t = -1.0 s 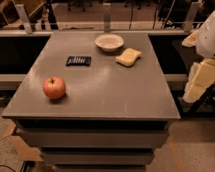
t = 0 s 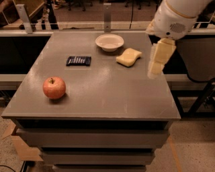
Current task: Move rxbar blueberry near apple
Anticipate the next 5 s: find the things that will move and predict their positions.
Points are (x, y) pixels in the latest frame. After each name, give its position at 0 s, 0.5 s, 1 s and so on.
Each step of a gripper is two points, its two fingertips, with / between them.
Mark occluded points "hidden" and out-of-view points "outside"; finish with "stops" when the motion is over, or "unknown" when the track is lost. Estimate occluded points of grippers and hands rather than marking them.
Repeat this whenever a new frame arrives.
dark blue RXBAR blueberry bar: (79, 61) (79, 61) (79, 61) (79, 61) (79, 61) (79, 61) (79, 61) (79, 61) (79, 61) (79, 59) (79, 57)
robot gripper with yellow fingers: (152, 77)/(151, 67) (133, 67)/(132, 56) (126, 65)/(126, 55) (105, 62)/(104, 52) (87, 62)/(87, 52) (78, 64)/(79, 54) (75, 66)/(76, 56) (75, 69)/(76, 58) (75, 71)/(77, 60) (76, 67)/(77, 58) (77, 62)/(77, 55)

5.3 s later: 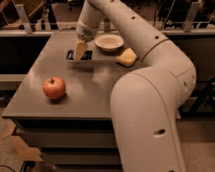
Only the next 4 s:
dark blue RXBAR blueberry bar: (79, 55) (86, 57) (91, 64) (93, 75) (89, 84) (87, 87) (86, 88) stops
robot gripper with yellow fingers: (77, 59)/(77, 54) (83, 62)/(83, 56) (88, 70)/(88, 63) (91, 81)/(91, 73) (87, 90)/(87, 82) (85, 93)/(85, 85) (84, 94)/(84, 86) (84, 93)/(84, 86) (87, 101)/(86, 85)

